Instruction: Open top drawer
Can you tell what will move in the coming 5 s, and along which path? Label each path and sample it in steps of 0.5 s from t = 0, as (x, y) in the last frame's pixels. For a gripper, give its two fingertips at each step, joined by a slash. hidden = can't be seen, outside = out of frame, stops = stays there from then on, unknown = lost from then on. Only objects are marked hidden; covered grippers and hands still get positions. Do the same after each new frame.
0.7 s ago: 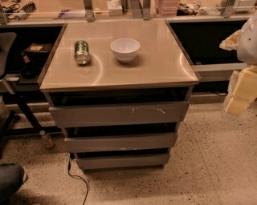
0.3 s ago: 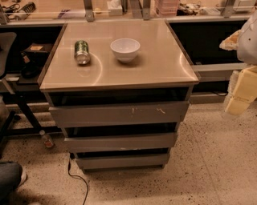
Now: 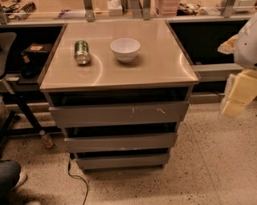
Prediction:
robot gripper with yellow fingers: (224, 120)/(218, 50) (205, 126)/(202, 61) (198, 127)/(195, 63) (197, 129)/(193, 65) (188, 146)/(185, 85) (170, 153)/(171, 98) (161, 155)/(164, 105) (153, 151)/(159, 106) (146, 143)/(154, 103) (143, 137)/(151, 100) (142, 133)/(149, 98)

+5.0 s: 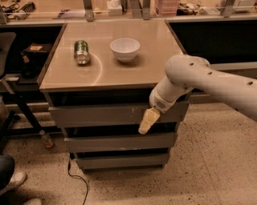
gray top drawer: (119, 107) (119, 108) (119, 108) (119, 110) (119, 114) (119, 121) (120, 123) (120, 123) (120, 124) (120, 125) (120, 128)
robot gripper with yellow fingers: (142, 133)/(149, 98) (141, 134)/(148, 100) (139, 136)/(147, 103) (139, 139)/(147, 106) (146, 147)/(155, 112) (153, 158)/(162, 122) (154, 164)/(162, 126) (153, 167)/(160, 127) (156, 171)/(162, 129) (160, 172)/(166, 132) (168, 176)/(173, 136)

